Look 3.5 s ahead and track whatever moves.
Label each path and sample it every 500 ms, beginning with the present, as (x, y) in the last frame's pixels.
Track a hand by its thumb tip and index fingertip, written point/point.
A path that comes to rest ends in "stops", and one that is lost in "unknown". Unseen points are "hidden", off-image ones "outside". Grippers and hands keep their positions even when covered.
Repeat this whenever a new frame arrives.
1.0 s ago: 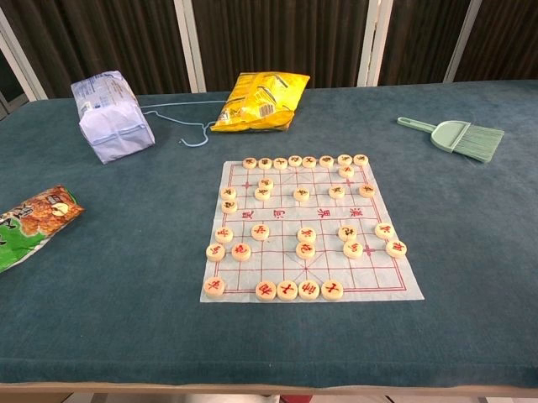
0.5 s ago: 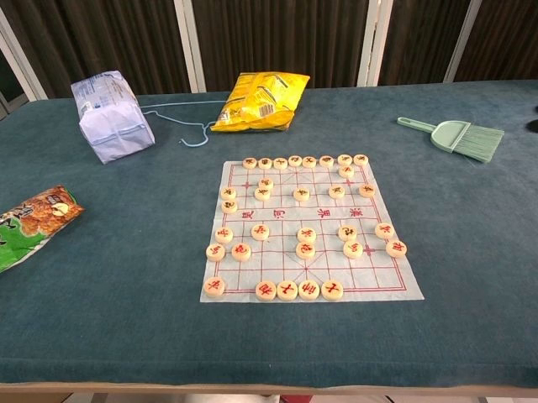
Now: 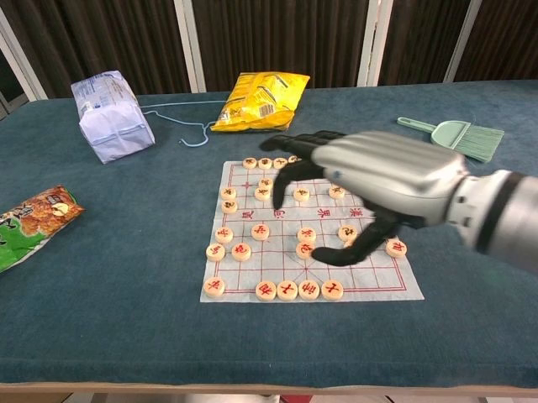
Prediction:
round wooden red chariot xiangqi piece: (214, 286) (214, 286) (214, 287) (217, 287) (228, 284) (237, 285) stops
right robot hand: (314, 254)/(277, 207) (225, 286)/(203, 254) (226, 299)/(207, 270) (225, 300)/(212, 277) (233, 296)/(222, 275) (241, 296)/(227, 273) (296, 276)/(270, 227) (376, 245)/(340, 162)

